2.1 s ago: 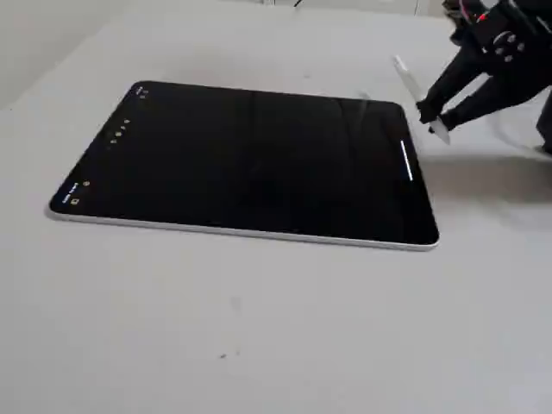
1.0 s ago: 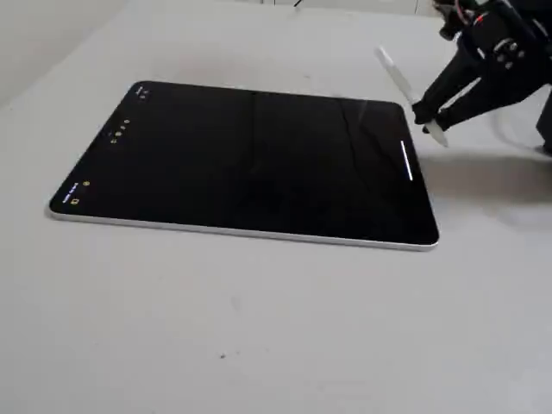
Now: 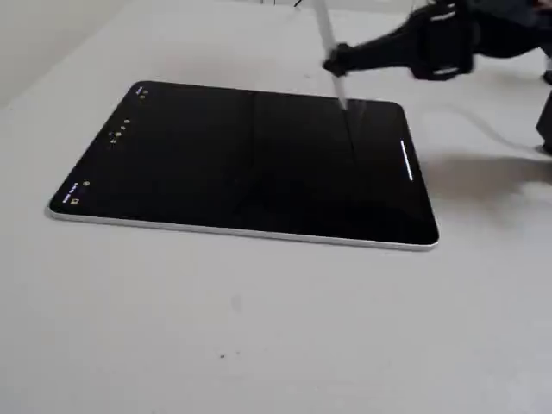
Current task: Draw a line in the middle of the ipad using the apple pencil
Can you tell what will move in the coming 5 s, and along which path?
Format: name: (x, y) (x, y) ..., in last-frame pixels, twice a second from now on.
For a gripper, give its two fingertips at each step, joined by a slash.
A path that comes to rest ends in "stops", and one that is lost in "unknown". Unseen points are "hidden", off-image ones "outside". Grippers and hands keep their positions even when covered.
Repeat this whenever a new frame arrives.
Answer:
white Apple Pencil: (324, 22) (275, 34) (225, 46) (195, 54) (196, 56) (207, 57) (231, 58) (256, 59) (280, 59) (286, 59) (286, 59)
black robot gripper: (327, 66)/(333, 56) (278, 81)/(284, 69) (229, 95)/(236, 81) (200, 104)/(208, 89) (200, 105)/(209, 90) (211, 107)/(220, 92) (237, 110)/(245, 94) (261, 111)/(269, 96) (284, 113)/(292, 96) (290, 113)/(298, 97) (290, 113)/(298, 97)

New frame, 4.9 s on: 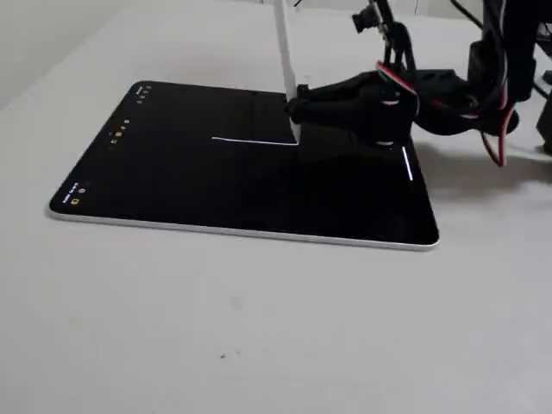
white Apple Pencil: (286, 59) (286, 59) (274, 9) hidden hidden hidden hidden (430, 94) stops
black robot gripper: (290, 113)/(298, 97) (290, 113)/(298, 97) (273, 49)/(285, 43) outside outside outside outside (430, 111)/(442, 123) stops

